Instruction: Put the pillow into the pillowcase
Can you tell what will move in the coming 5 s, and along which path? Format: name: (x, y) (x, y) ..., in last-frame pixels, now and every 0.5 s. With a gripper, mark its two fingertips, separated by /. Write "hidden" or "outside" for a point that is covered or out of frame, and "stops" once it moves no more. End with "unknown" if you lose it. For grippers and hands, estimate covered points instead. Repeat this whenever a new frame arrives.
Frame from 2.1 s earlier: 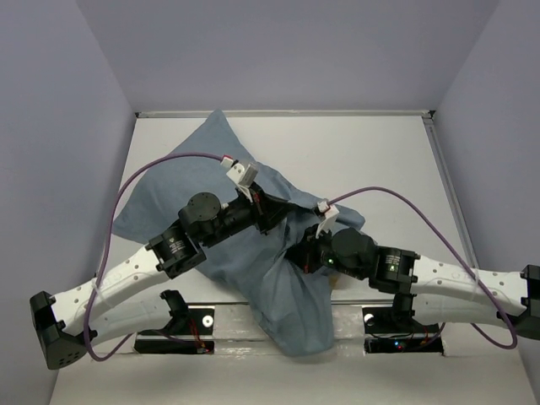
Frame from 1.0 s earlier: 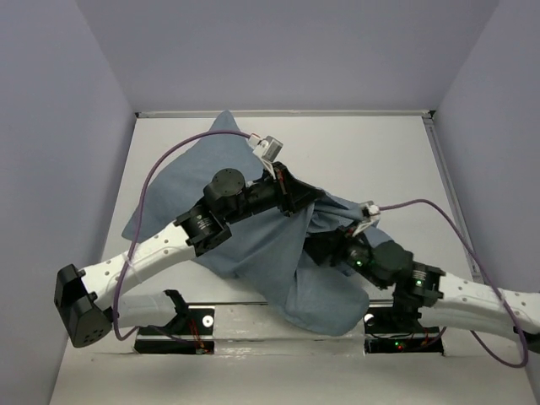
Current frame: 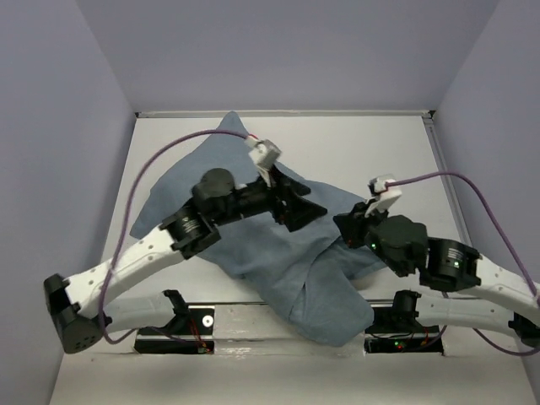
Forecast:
pillow in striped pillowcase: (257, 226) (257, 228) (292, 204) (288, 195) (288, 195) (288, 194) (282, 194) (276, 194) (275, 205) (274, 218) (273, 181)
robot's left gripper: (312, 191)/(327, 210) (227, 200)/(250, 201) (211, 200)/(231, 191) (198, 168)/(217, 156) (184, 215)/(200, 197) (199, 200)/(207, 186) (195, 185)/(195, 185) (190, 181)/(190, 181) (173, 165)/(173, 165) (158, 172)/(158, 172) (184, 108)/(205, 93)
robot's right gripper: (332, 215)/(334, 214) (305, 239)/(305, 239) (342, 190)/(342, 190) (331, 180)/(338, 180) (337, 210)/(349, 205) (342, 234)/(357, 230) (343, 234)/(360, 234) (344, 232)/(364, 237) (370, 207)/(370, 207) (380, 198)/(380, 198) (364, 95)/(386, 108)

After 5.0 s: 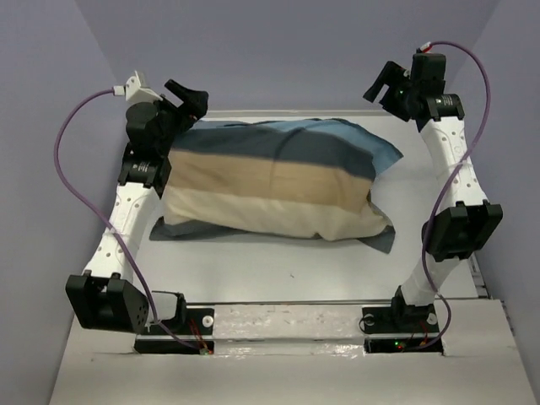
pillow in striped pillowcase: (273, 181) (274, 169) (274, 164) (274, 164) (275, 163) (279, 172) (285, 190) (284, 195) (288, 195) (285, 206) (282, 217)
robot's left gripper: (184, 108)/(205, 93) (177, 185)/(196, 170) (167, 217)/(179, 197) (166, 234)/(173, 212) (166, 213)/(166, 213) (148, 202)/(148, 202) (131, 232)/(144, 206) (134, 181)/(155, 160) (174, 196)/(189, 181) (178, 206)/(181, 203) (152, 166)/(174, 148)
robot's right gripper: (364, 95)/(386, 108) (363, 169)/(383, 178) (371, 192)/(387, 204) (390, 204)/(402, 223) (386, 209)/(386, 209) (424, 194)/(424, 194) (431, 222)/(431, 223) (429, 171)/(440, 187) (362, 175)/(370, 180) (372, 191)/(380, 195) (394, 162)/(404, 171)

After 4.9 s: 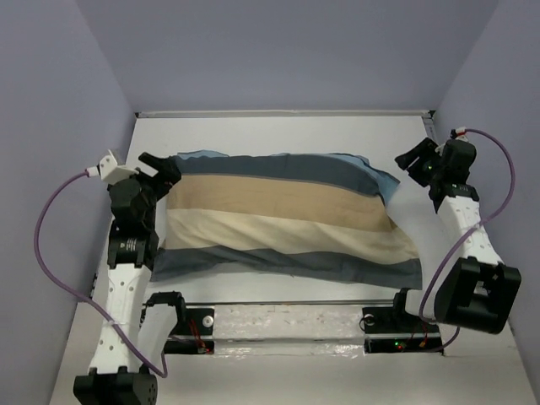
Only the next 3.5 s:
robot's left gripper: (152, 176)/(174, 159) (159, 173)/(174, 155) (180, 156)/(182, 153) (167, 145)/(167, 145) (147, 143)/(147, 143) (174, 154)/(175, 152) (143, 135)/(158, 117) (182, 120)/(207, 126)
robot's right gripper: (395, 158)/(406, 167) (385, 176)/(399, 190) (387, 179)/(393, 186) (397, 165)/(397, 165) (412, 146)/(412, 146) (437, 137)/(437, 137) (399, 118)/(418, 134) (430, 112)/(459, 109)

